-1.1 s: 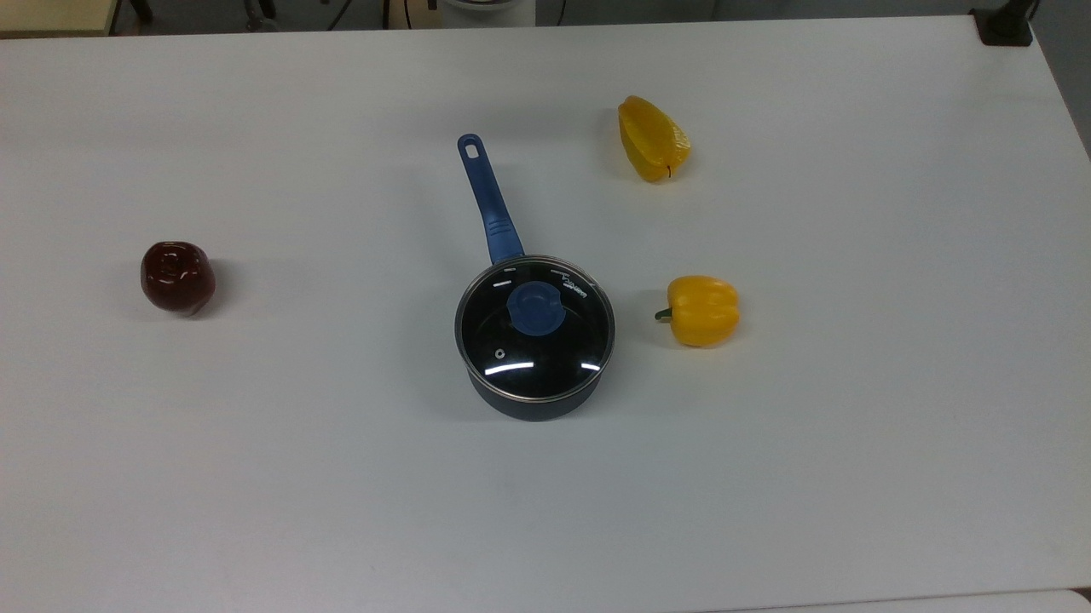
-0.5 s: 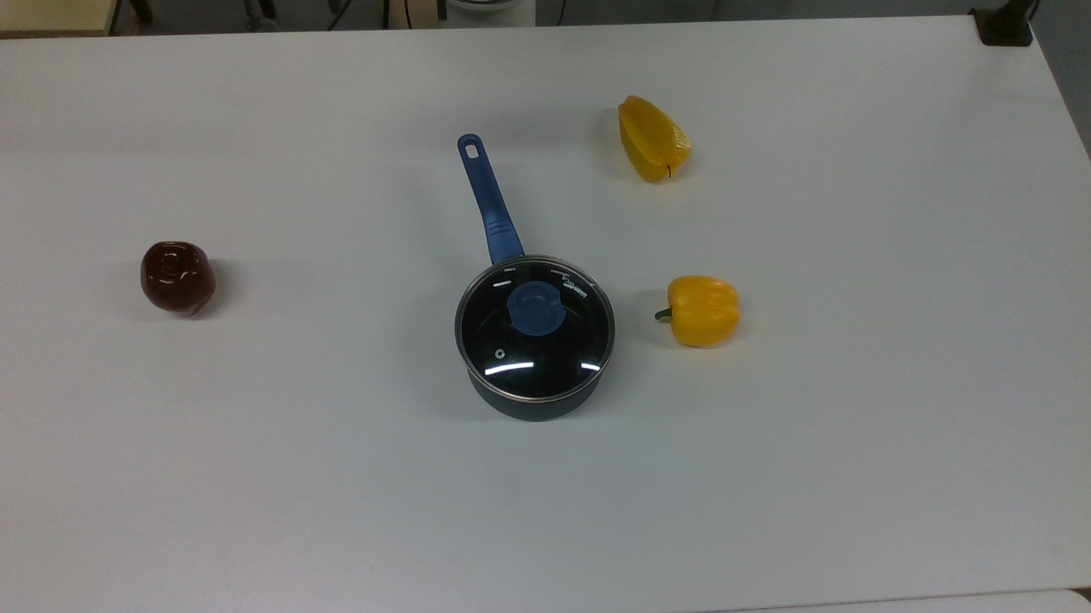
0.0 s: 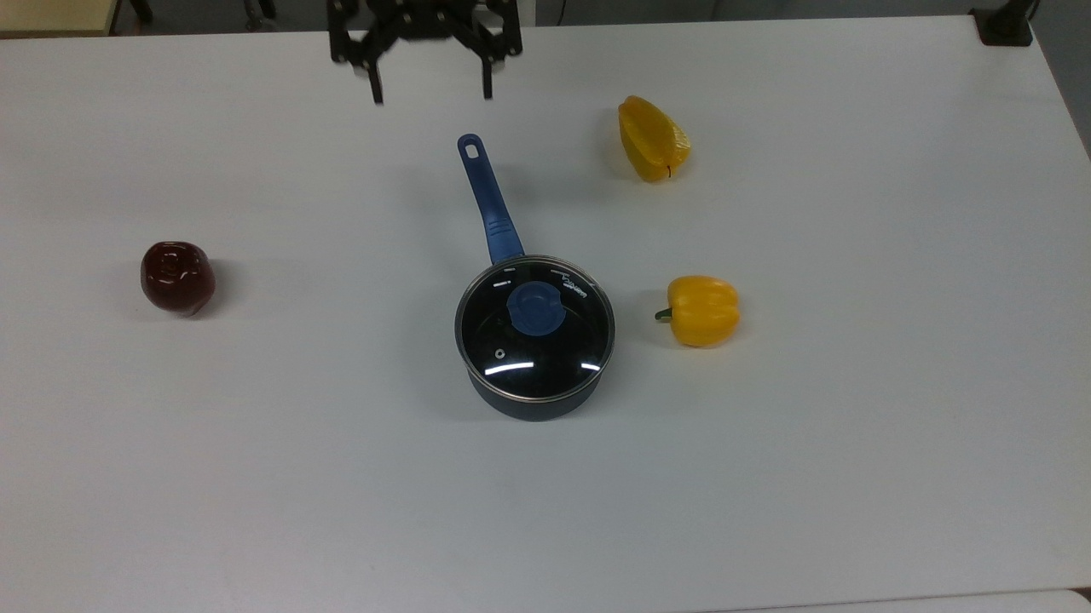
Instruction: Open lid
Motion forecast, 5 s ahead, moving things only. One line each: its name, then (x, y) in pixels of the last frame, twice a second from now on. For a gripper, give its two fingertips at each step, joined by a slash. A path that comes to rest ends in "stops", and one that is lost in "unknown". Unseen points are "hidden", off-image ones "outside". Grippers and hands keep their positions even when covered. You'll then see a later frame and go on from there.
glass lid with blue knob: (535, 327) (535, 327) (535, 327) (535, 327) (536, 326) (538, 322) (526, 310) (405, 249) (390, 251) (393, 260) (397, 264)
black two-finger gripper: (378, 102)/(488, 97) (440, 241)/(537, 214) (481, 310)/(569, 281) (487, 319)/(569, 291) (501, 324)/(569, 302) (510, 319)/(570, 300) (495, 303)/(558, 286) (367, 235)/(429, 234) (356, 239)/(413, 239) (362, 250)/(417, 250) (361, 250)/(426, 249)

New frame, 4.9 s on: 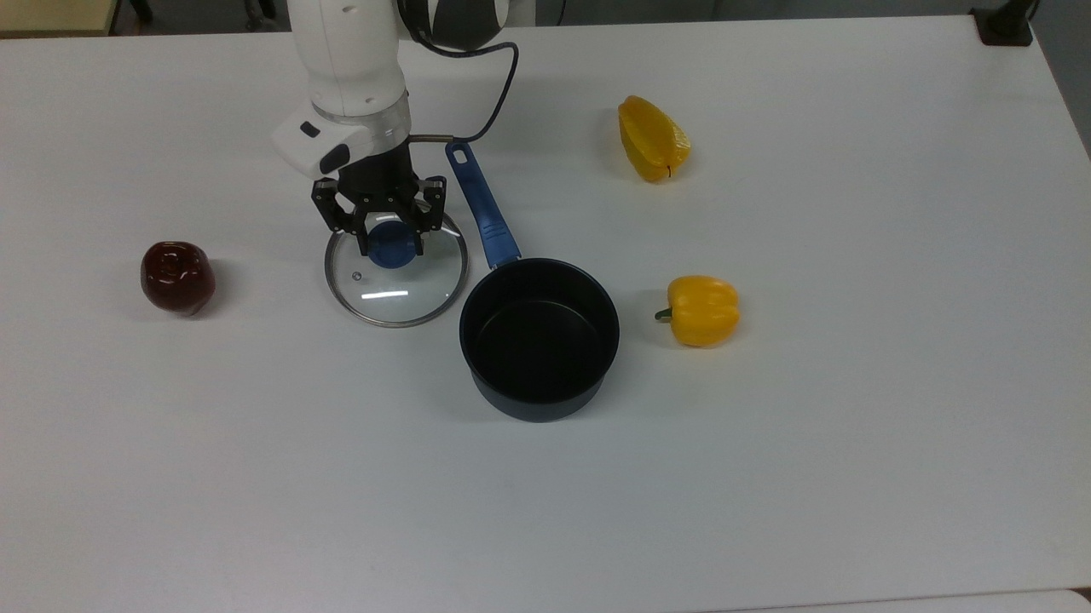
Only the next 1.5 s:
black two-finger gripper: (365, 254)/(419, 254) (343, 229)/(426, 227) (347, 132)/(446, 133) (385, 29)/(498, 36)

